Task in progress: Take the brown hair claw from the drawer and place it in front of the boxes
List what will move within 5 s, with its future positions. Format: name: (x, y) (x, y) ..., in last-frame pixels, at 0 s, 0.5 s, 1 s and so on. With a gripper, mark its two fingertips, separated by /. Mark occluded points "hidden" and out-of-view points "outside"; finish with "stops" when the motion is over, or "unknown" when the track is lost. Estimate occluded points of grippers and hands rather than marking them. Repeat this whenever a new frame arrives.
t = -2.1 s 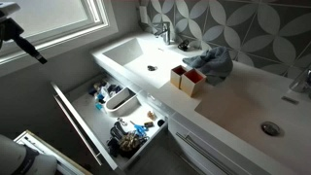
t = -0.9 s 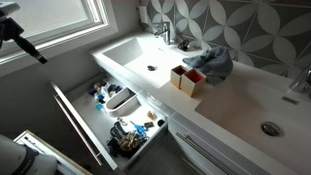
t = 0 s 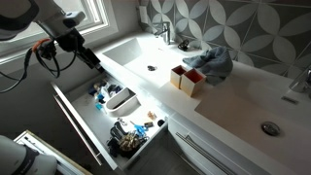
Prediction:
gripper: (102, 71)/(94, 67) (108, 86)/(100, 81) (109, 87)/(102, 82) (116, 102)/(111, 96) (127, 107)/(121, 102) (133, 110)/(127, 106) (135, 108)/(128, 104) (139, 110)/(133, 106) (144, 112)/(138, 108) (148, 114)/(143, 110) (150, 114)/(146, 110)

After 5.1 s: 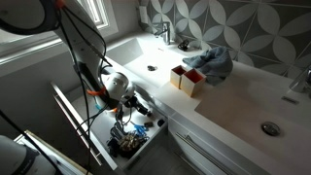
brown hair claw: (151, 115) (151, 115) (151, 115) (151, 115) (150, 115) (147, 117) (138, 117) (133, 105) (133, 89) (135, 77) (141, 73)
gripper: (150, 114)/(147, 110) (151, 114)/(149, 111) (151, 114)/(149, 110) (151, 112)/(149, 110) (150, 110)/(150, 110) (148, 111)/(148, 110) (137, 113)/(137, 113) (131, 101)/(130, 101) (131, 76)/(131, 76) (131, 70)/(130, 70) (136, 67)/(135, 66)

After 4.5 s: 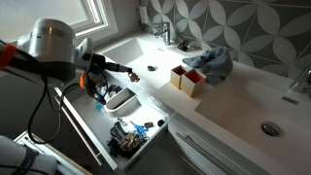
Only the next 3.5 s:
brown hair claw: (134, 77) (140, 74) (150, 75) (162, 80) (171, 83) (174, 85) stops
gripper: (131, 70)/(130, 70) (135, 67)/(134, 67) (149, 67)/(148, 67) (161, 73)/(160, 73) (170, 75)/(169, 75) (175, 79)/(173, 78) (174, 82)/(168, 78) (161, 77)/(150, 73)

